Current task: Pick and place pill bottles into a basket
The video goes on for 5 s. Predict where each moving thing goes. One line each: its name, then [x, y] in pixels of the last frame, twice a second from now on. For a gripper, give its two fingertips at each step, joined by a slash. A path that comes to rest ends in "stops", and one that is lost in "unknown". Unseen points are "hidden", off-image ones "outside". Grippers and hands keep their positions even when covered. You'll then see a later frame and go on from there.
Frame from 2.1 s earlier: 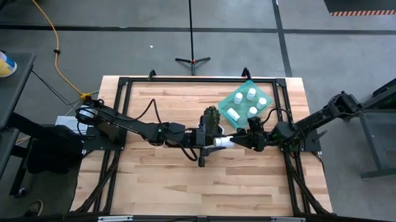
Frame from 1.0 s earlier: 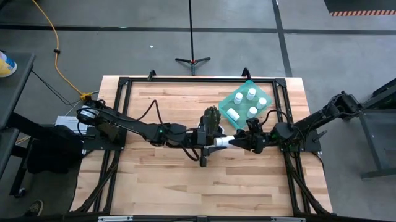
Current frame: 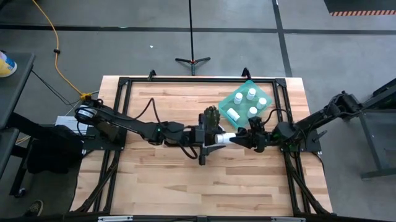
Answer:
white pill bottle: [226, 139] [233, 131] [244, 119] [252, 109] [256, 102] [254, 97] [248, 94] [249, 86] [249, 87] [246, 94] hidden
robot's left gripper: [225, 133]/[226, 148] [210, 128]/[210, 139] [174, 119]/[174, 121] [158, 117]/[158, 119] [154, 118]/[154, 119] stops
robot's right gripper: [230, 139]/[226, 137] [237, 132]/[233, 130] [247, 121]/[244, 119] [255, 112]/[253, 110] [258, 106]/[256, 104] [255, 101]/[255, 100] [250, 97]/[251, 96] [249, 87]/[253, 86] [246, 88]/[252, 86] [244, 99]/[249, 96] [244, 104]/[248, 101]

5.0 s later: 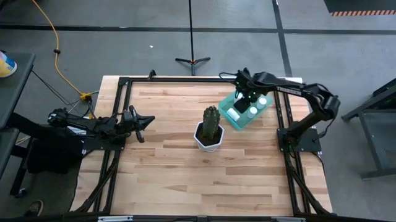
robot's left gripper: [155, 117]/[155, 118] [155, 117]/[155, 118] [155, 117]/[155, 118] [155, 117]/[155, 118] [155, 118]/[155, 118] [155, 117]/[155, 119] [154, 116]/[155, 117] [157, 126]/[157, 127] [158, 120]/[158, 121] stops
robot's right gripper: [244, 104]/[248, 101] [242, 107]/[247, 102] [241, 108]/[246, 103] [241, 101]/[246, 96] [227, 107]/[228, 105] [239, 126]/[239, 126] [245, 124]/[245, 124] [248, 121]/[248, 121] [250, 116]/[250, 116] [249, 124]/[249, 124] [249, 126]/[249, 126]

